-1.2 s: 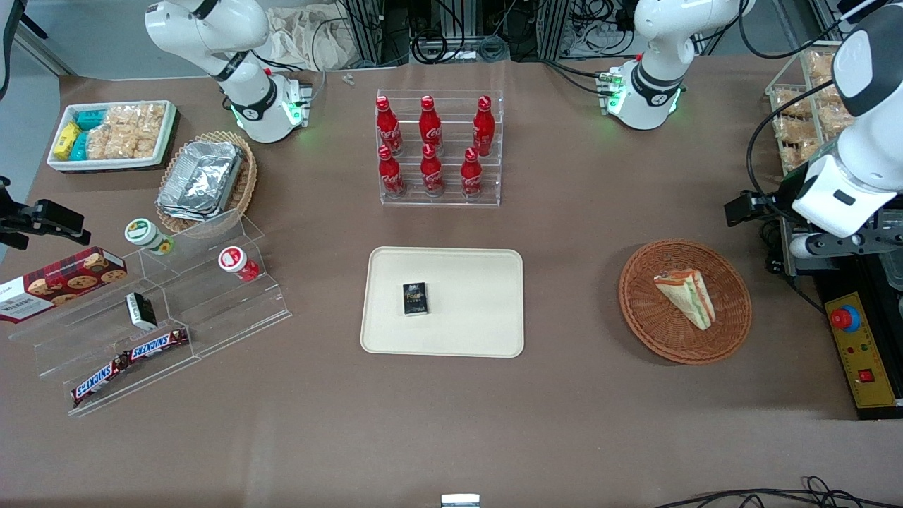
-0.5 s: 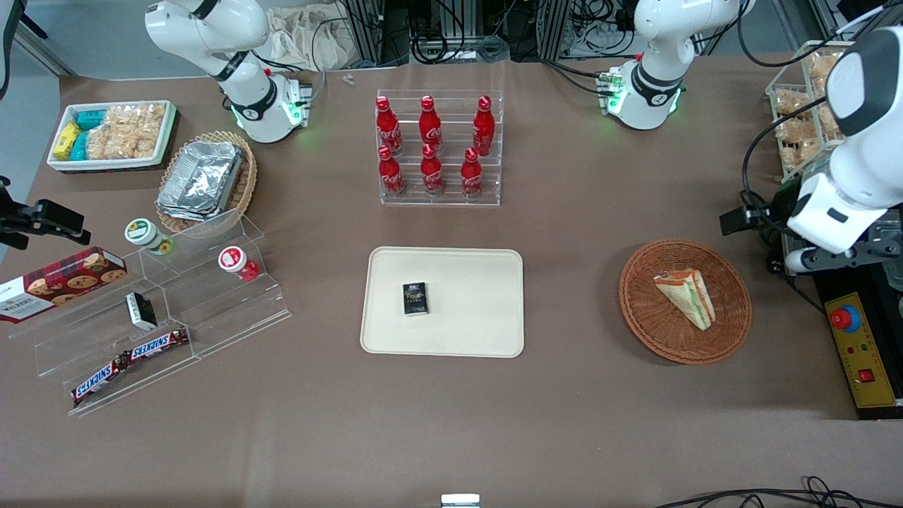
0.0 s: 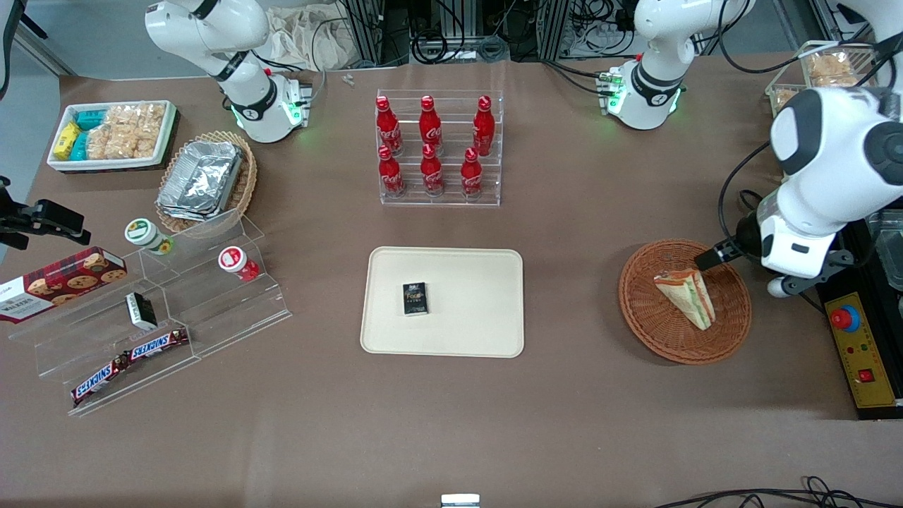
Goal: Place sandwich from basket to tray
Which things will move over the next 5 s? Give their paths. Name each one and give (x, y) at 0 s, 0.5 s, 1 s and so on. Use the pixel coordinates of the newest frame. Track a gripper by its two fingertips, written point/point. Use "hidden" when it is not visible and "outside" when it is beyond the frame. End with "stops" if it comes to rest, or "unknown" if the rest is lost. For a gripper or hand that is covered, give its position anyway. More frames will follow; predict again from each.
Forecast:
wrapped triangular sandwich: (687, 295) (687, 295) (687, 295) (687, 295) (689, 294) (693, 293) (667, 288) (620, 281) hidden hidden hidden
gripper: (703, 273)/(741, 252) (685, 289)/(714, 266) (686, 295)/(713, 271) (688, 300)/(713, 277) (684, 302)/(708, 279) (691, 297)/(701, 288) (711, 282)/(717, 278) (660, 270)/(669, 267) (527, 265)/(535, 265) (494, 285)/(501, 286) (496, 297)/(505, 298)

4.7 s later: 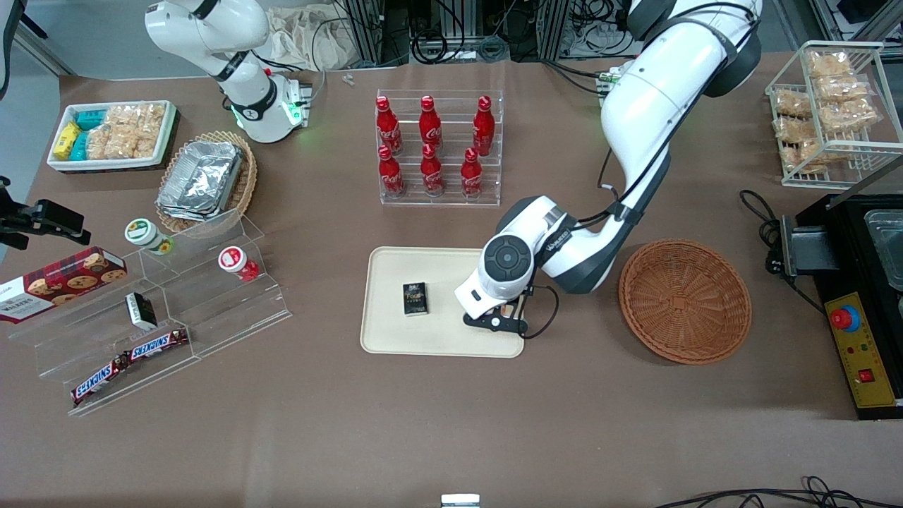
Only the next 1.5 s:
gripper: (497, 293)/(503, 294) (488, 299)/(510, 302) (489, 297)/(530, 302) (582, 242)/(632, 238)

